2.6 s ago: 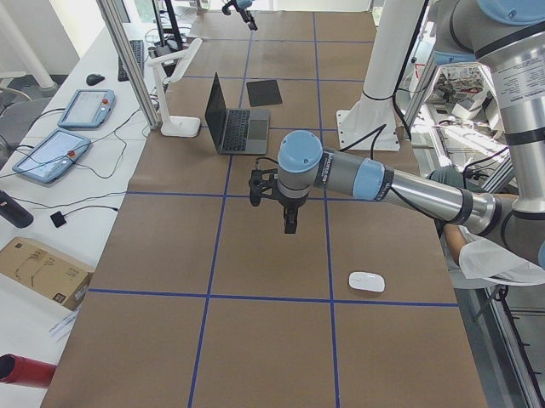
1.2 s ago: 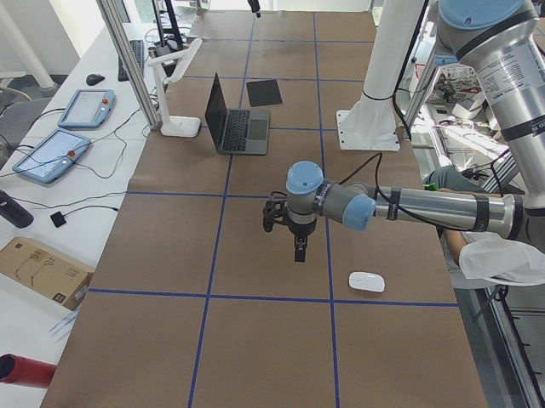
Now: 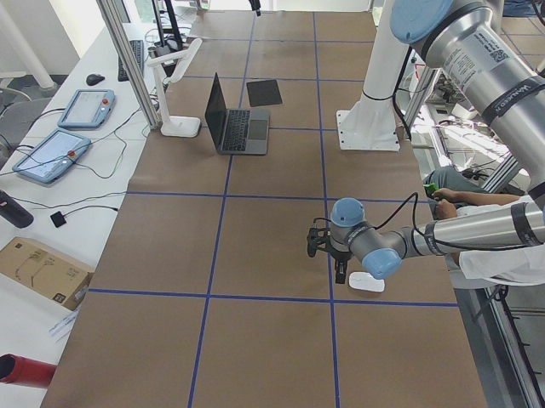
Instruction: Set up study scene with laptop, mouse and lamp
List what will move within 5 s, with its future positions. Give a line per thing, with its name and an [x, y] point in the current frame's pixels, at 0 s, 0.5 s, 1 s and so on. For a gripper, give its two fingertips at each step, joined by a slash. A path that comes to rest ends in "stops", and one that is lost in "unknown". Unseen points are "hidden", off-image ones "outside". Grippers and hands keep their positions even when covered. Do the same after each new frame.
white computer mouse: [366, 281] [366, 281] [366, 281] [366, 281] [366, 281] [366, 281] [366, 281] [366, 279] [360, 266] [351, 248] [337, 219]
robot's left gripper: [338, 280]/[340, 255] [346, 283]/[349, 260] [351, 287]/[354, 264] [357, 289]/[360, 266] [363, 290]/[365, 266] [364, 291]/[367, 268] [365, 292]/[368, 271] [366, 289]/[368, 273] [363, 276]/[365, 261] [346, 247]/[348, 232] [329, 221]/[331, 206]

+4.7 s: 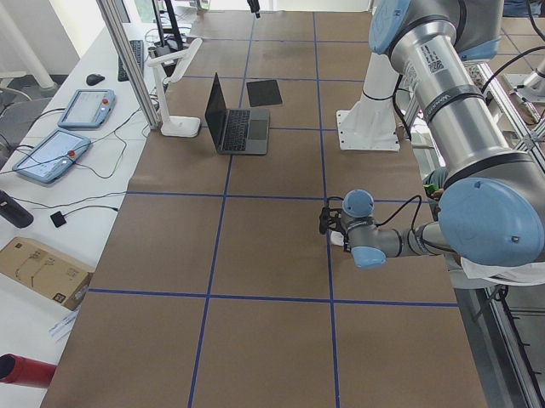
white computer mouse: [347, 240] [328, 202] [308, 165] [289, 128] [276, 111] [265, 96] [265, 93] [266, 90] [266, 89] [268, 91] [269, 93]
robot's left gripper: [336, 236]/[338, 221] [321, 203]/[323, 189] [303, 170]/[305, 157] [289, 135]/[291, 124] [274, 113]/[275, 103] [261, 98]/[262, 90] [259, 93]/[259, 86] [264, 94]/[264, 88] [269, 95]/[268, 88] stops

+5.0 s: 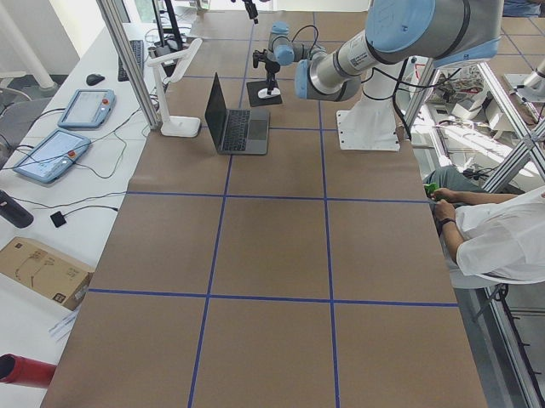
robot's left gripper: [269, 94]/[268, 85] [262, 88]/[262, 76] [260, 109]/[262, 97] [248, 155]/[257, 140] [235, 207]/[248, 189] [221, 258]/[235, 233] [222, 273]/[235, 245] [223, 271]/[233, 243] [226, 285]/[235, 256] [223, 285]/[232, 256] [222, 282]/[232, 254]
robot's right gripper: [257, 24]/[253, 20] [256, 24]/[251, 19] [253, 23]/[248, 19] [251, 23]/[246, 18] [250, 22]/[245, 17] [249, 18]/[244, 12] [252, 17]/[248, 10] [259, 16]/[255, 9] stops

